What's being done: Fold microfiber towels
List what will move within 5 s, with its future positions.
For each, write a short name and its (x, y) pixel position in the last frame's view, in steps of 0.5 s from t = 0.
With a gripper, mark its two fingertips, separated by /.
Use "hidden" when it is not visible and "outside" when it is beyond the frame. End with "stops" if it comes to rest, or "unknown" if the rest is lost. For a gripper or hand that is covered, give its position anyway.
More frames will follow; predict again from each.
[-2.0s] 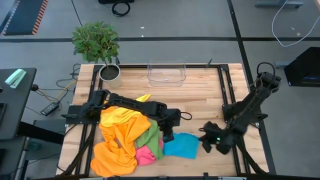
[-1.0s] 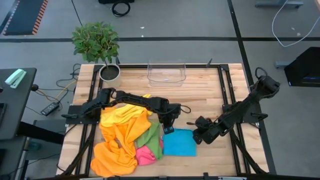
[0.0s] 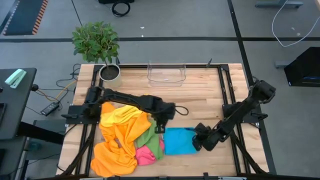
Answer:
blue microfiber towel: (180, 141) (187, 123) (187, 123) (187, 122) (187, 119) (185, 116) (178, 101) (178, 100) (178, 102) (179, 110) (179, 114)
robot's left gripper: (164, 122)/(164, 122) (154, 116)/(154, 116) (170, 120)/(170, 120) (174, 123)/(174, 123) (179, 110)/(179, 110) (174, 118)/(174, 118) (170, 102)/(170, 103) (171, 110)/(171, 110) (169, 105)/(169, 105) (168, 102)/(168, 102) (172, 96)/(172, 97)
robot's right gripper: (194, 138)/(194, 138) (198, 110)/(198, 110) (198, 126)/(198, 126) (203, 132)/(203, 132) (203, 126)/(203, 126) (199, 131)/(199, 131) (199, 128)/(199, 128) (191, 105)/(191, 105) (189, 112)/(189, 112) (191, 116)/(191, 116) (196, 110)/(197, 109)

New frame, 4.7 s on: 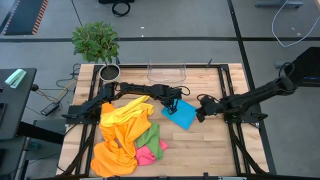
robot's left gripper: (169, 102)/(169, 103) (172, 94)/(175, 96) (173, 94)/(177, 99) (174, 99)/(176, 104) (178, 99)/(177, 105) (178, 95)/(176, 101) (177, 94)/(176, 100) (175, 98)/(174, 102) (175, 98)/(174, 102) (180, 98)/(179, 102) (178, 100)/(177, 103)

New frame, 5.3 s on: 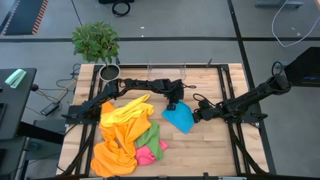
robot's left gripper: (178, 101)/(177, 101) (174, 99)/(174, 99) (166, 107)/(166, 108) (156, 120)/(156, 120) (164, 116)/(164, 117) (172, 109)/(171, 109) (173, 105)/(173, 106) (172, 106)/(172, 106) (170, 105)/(170, 105) stops
robot's right gripper: (192, 114)/(192, 114) (191, 114)/(191, 114) (185, 122)/(185, 122) (184, 130)/(184, 130) (188, 130)/(188, 130) (193, 120)/(193, 119) (195, 116)/(195, 116) (195, 116)/(195, 116) (194, 115)/(195, 115) (193, 113)/(197, 112) (189, 114)/(189, 114)

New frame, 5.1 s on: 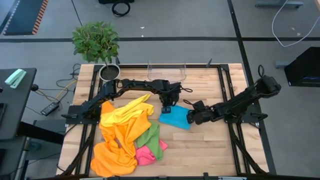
blue microfiber towel: (176, 116) (175, 116) (175, 116) (175, 116) (175, 116) (175, 117) (176, 117) (176, 116) (178, 115) (182, 113) (187, 111)
robot's left gripper: (169, 105)/(169, 106) (166, 101)/(167, 104) (167, 111)/(168, 111) (167, 110)/(167, 111) (167, 110)/(167, 110) (167, 109)/(167, 110) (169, 116)/(169, 119) (164, 120)/(164, 122) (170, 110)/(170, 112) (159, 108)/(159, 109) (160, 104)/(160, 104)
robot's right gripper: (190, 113)/(190, 113) (189, 114)/(189, 114) (189, 114)/(189, 114) (182, 123)/(182, 123) (182, 125)/(182, 125) (184, 131)/(184, 131) (184, 130)/(184, 130) (184, 130)/(184, 130) (184, 124)/(184, 124) (182, 116)/(182, 116) (201, 110)/(201, 110)

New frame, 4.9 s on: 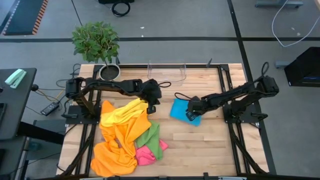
blue microfiber towel: (186, 111) (190, 108) (194, 105) (197, 101) (198, 96) stops
yellow microfiber towel: (128, 111) (128, 111) (128, 111) (128, 111) (128, 111) (128, 111) (128, 111) (146, 101) (187, 91) (176, 120) (175, 120)
robot's left gripper: (160, 104)/(160, 104) (162, 102)/(162, 103) (163, 101)/(163, 102) (163, 101)/(163, 102) (151, 100)/(151, 101) (143, 95)/(145, 98) (144, 100)/(145, 101) (159, 84)/(159, 84) (174, 93)/(174, 94) (166, 130)/(166, 131) (157, 137)/(157, 138)
robot's right gripper: (195, 112)/(195, 112) (203, 102)/(203, 102) (200, 114)/(200, 114) (202, 104)/(202, 104) (201, 100)/(201, 100) (189, 104)/(189, 104) (188, 109)/(188, 109) (188, 105)/(188, 105) (201, 104)/(201, 104) (196, 134)/(197, 134) (188, 135)/(189, 134)

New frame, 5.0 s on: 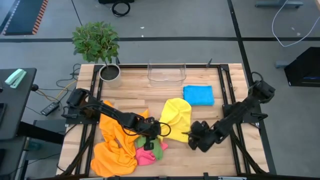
yellow microfiber towel: (175, 120) (175, 120) (175, 120) (177, 121) (181, 124) (185, 126) (185, 127) (185, 127) (186, 122) (192, 106) (187, 124)
robot's left gripper: (157, 137)/(157, 138) (159, 136)/(159, 137) (160, 135)/(160, 135) (164, 131)/(164, 132) (156, 135)/(157, 139) (172, 126)/(173, 132) (173, 129)/(173, 134) (172, 132)/(172, 134) (176, 125)/(176, 125) (169, 86)/(169, 86) (161, 139)/(161, 139)
robot's right gripper: (188, 135)/(189, 134) (188, 135)/(191, 132) (187, 136)/(190, 134) (192, 135)/(192, 135) (211, 137)/(211, 137) (208, 140)/(208, 140) (208, 140)/(208, 140) (208, 139)/(208, 139) (206, 131)/(206, 131) (220, 90)/(220, 90) (215, 143)/(215, 143)

